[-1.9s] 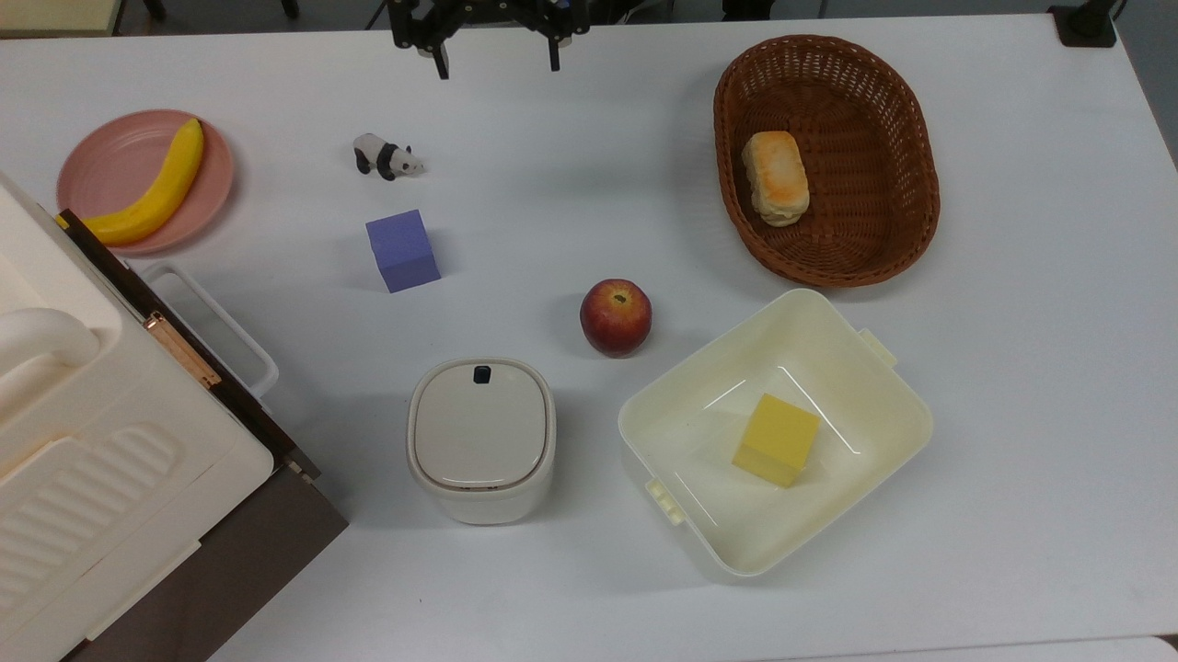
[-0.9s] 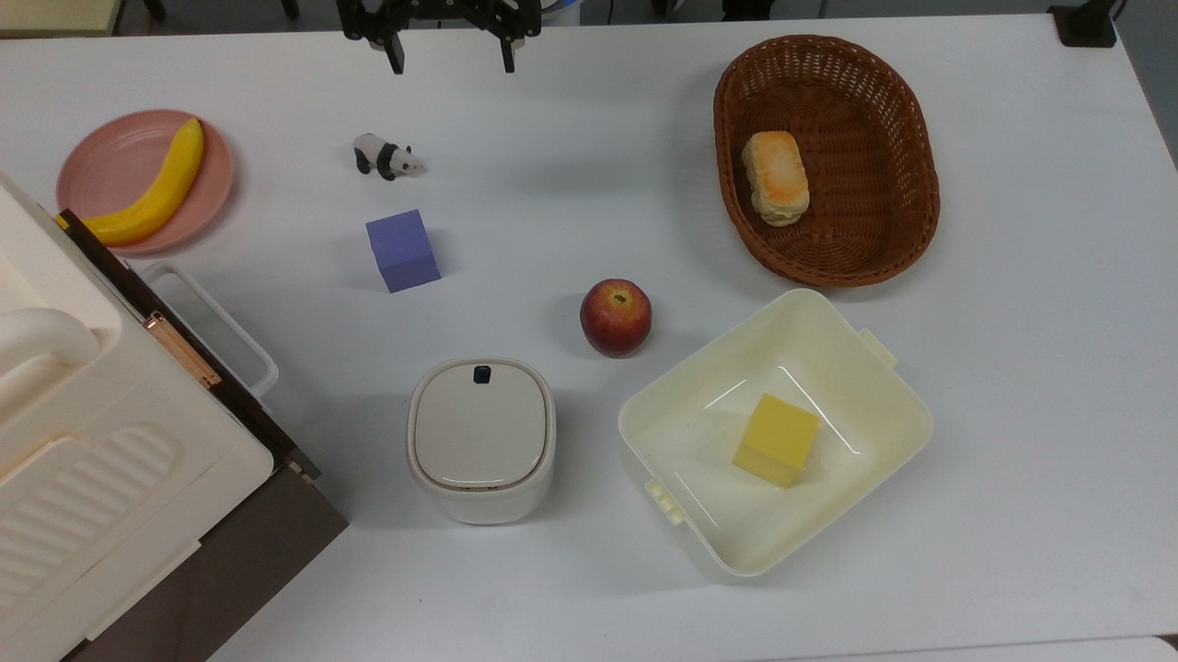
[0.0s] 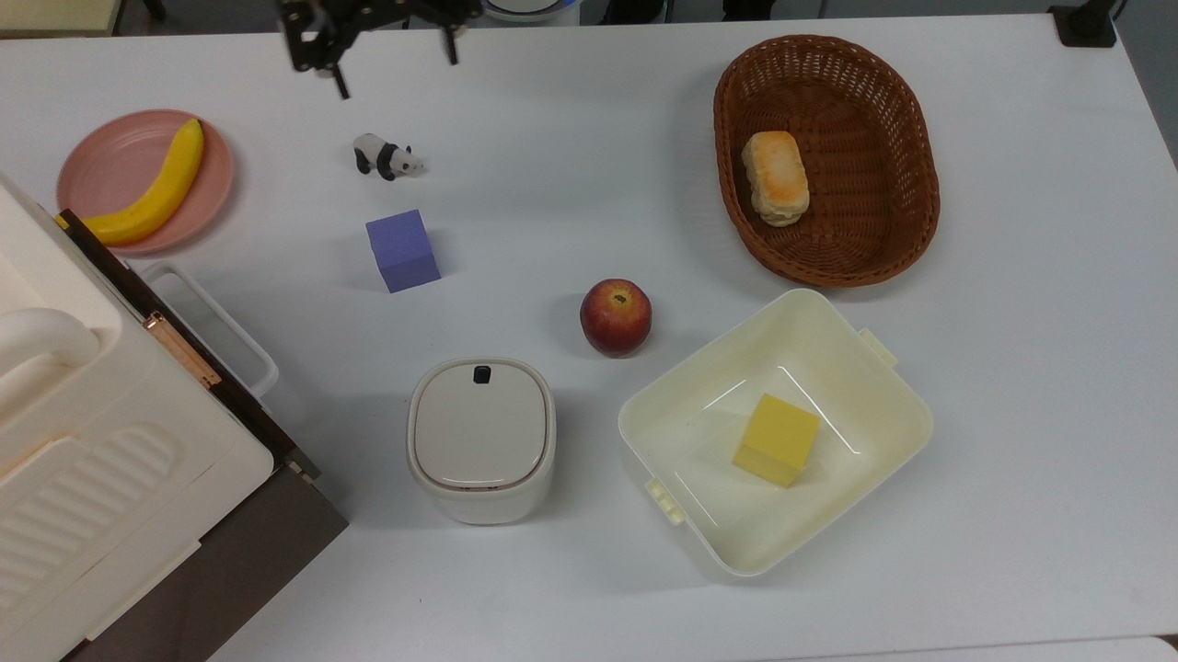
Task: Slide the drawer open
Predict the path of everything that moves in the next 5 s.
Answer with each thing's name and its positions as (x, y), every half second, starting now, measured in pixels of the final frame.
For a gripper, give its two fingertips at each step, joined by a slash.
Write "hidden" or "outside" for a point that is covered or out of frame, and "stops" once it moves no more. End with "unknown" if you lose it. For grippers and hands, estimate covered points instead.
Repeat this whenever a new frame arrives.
gripper: (350, 90)/(449, 61) (285, 121)/(381, 84) (258, 188)/(352, 153) (213, 241)/(309, 209) (208, 286)/(304, 256) (203, 311)/(299, 282) (205, 322)/(299, 292) (206, 324)/(300, 294) (205, 333)/(296, 305) stops

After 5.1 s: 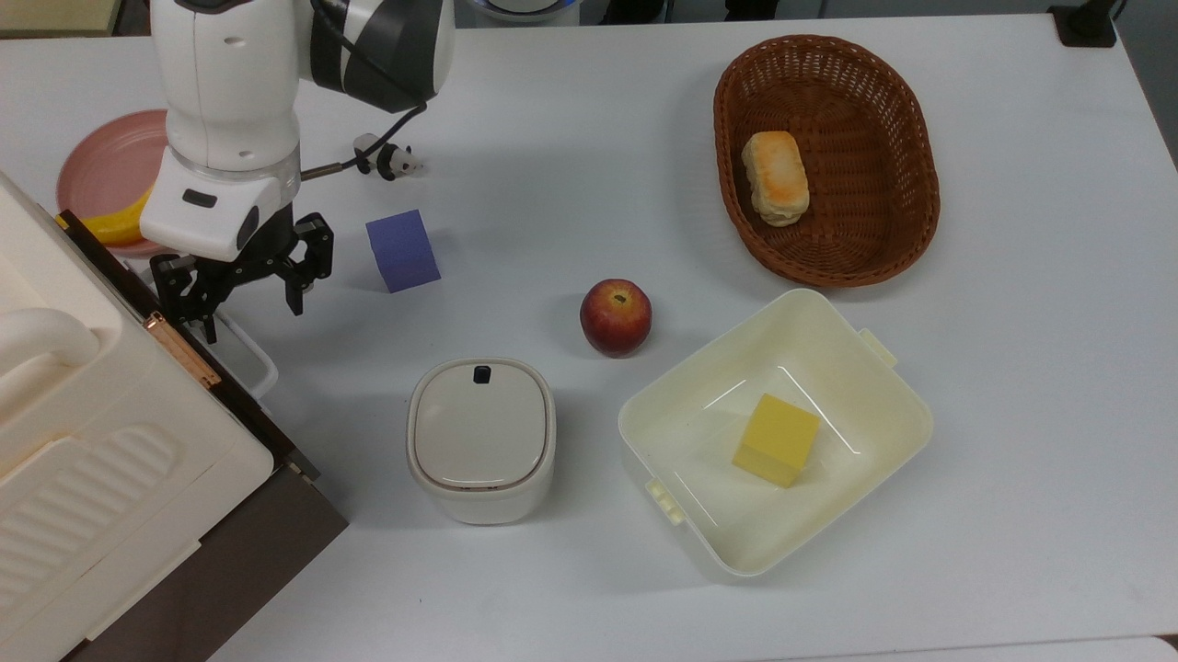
wooden drawer with white handle: (103, 423) (103, 423) (103, 423) (103, 423) (103, 423) (103, 423) (109, 418) (114, 416) (114, 416) (115, 415) (127, 406)
gripper: (212, 335)/(292, 311) (216, 335)/(293, 313) (217, 335)/(295, 315) (211, 335)/(289, 317) (221, 337)/(287, 321) (222, 338)/(287, 322) (232, 337)/(275, 327) (242, 336)/(263, 331) (244, 335)/(262, 331) (245, 336)/(262, 331) (255, 330)/(271, 324)

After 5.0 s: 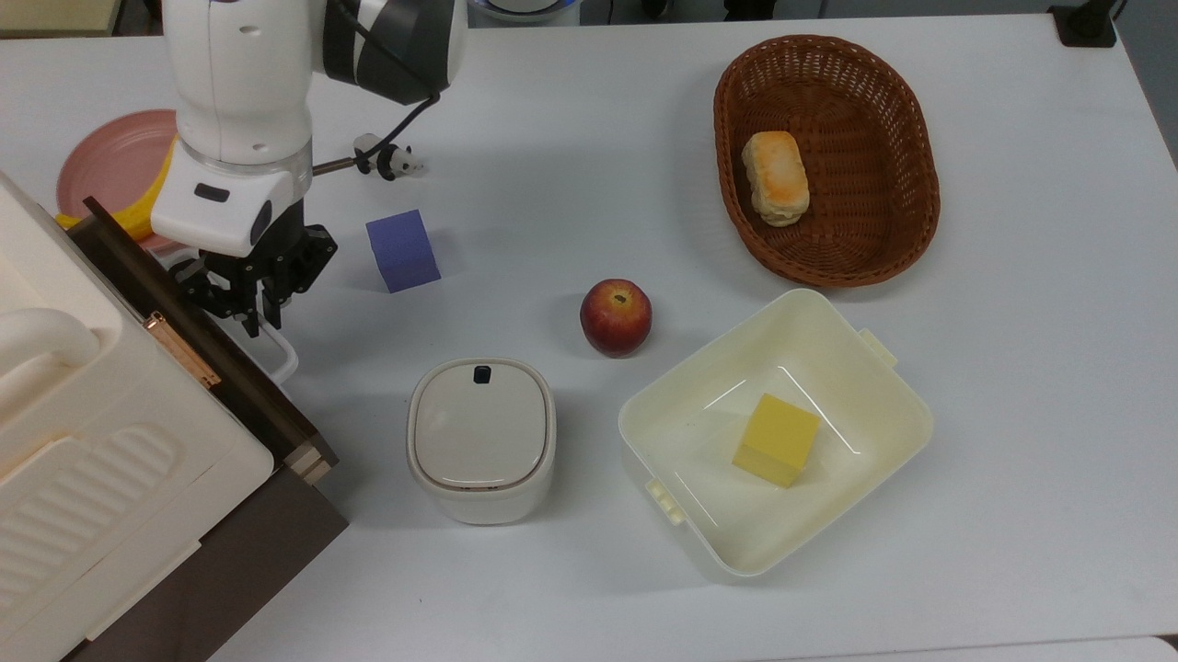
wooden drawer with white handle: (123, 408) (163, 379) (206, 348) (229, 331) stops
gripper: (254, 331)/(270, 325) (296, 302)/(310, 297) (338, 277)/(350, 272) (365, 262)/(374, 257) (364, 272)/(414, 244) (388, 233)/(475, 203) (459, 187)/(553, 195) (461, 97)/(560, 113) (375, 37)/(476, 45) (383, 37)/(484, 42) (400, 41)/(501, 45)

